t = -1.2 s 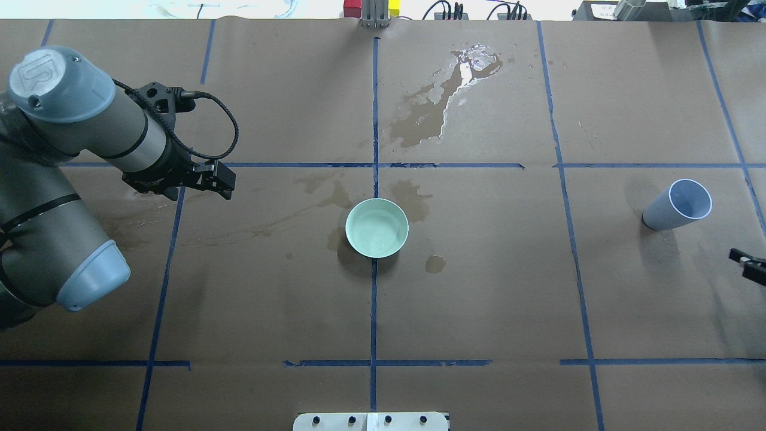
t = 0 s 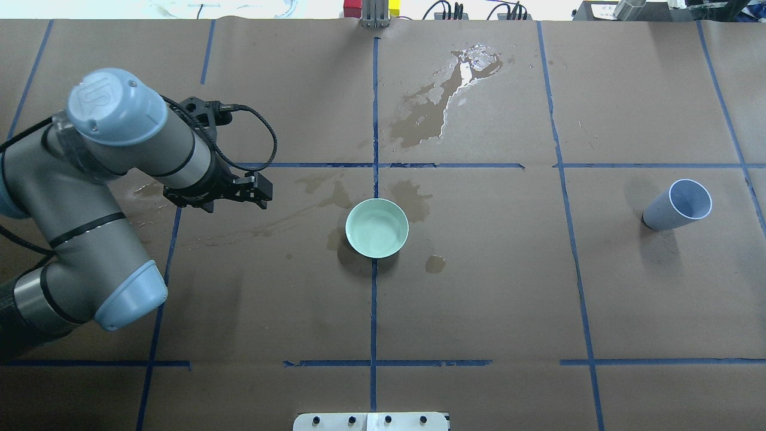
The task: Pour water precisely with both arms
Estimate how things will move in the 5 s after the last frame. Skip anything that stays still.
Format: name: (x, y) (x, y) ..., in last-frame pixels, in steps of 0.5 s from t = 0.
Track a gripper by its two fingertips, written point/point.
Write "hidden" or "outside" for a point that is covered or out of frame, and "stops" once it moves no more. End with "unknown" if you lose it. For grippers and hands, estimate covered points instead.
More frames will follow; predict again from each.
mint green bowl: (377, 227) (377, 227) (377, 227) (377, 227) (370, 221) (349, 202) (328, 183) (263, 160) (115, 160) (44, 175) (35, 191)
robot's left gripper: (213, 207)/(262, 203) (264, 210)/(311, 204) (319, 227)/(361, 215) (334, 238)/(368, 228) (350, 236)/(355, 235) (348, 223)/(349, 223) (296, 188)/(298, 188) (194, 155)/(195, 155) (67, 152)/(68, 152) (2, 188)/(3, 188) (11, 196)/(12, 196)

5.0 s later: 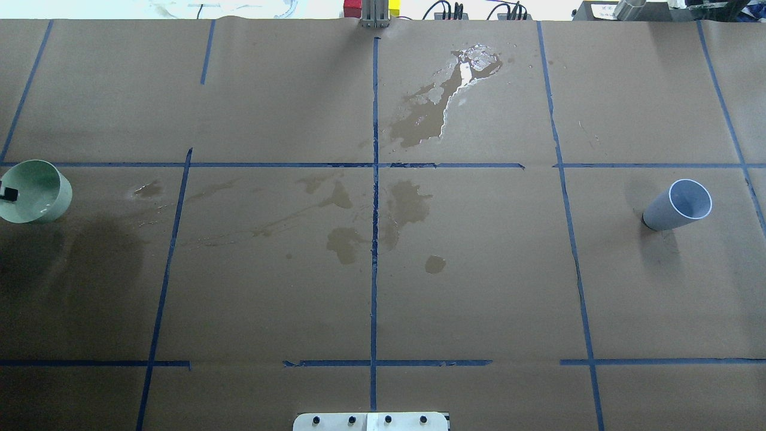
mint green bowl: (35, 192) (65, 205) (84, 220) stops
robot's left gripper: (12, 196)/(14, 196) (50, 213)/(51, 213) (59, 222)/(63, 222) (45, 221)/(71, 220) (12, 207)/(48, 205) outside outside outside outside outside outside

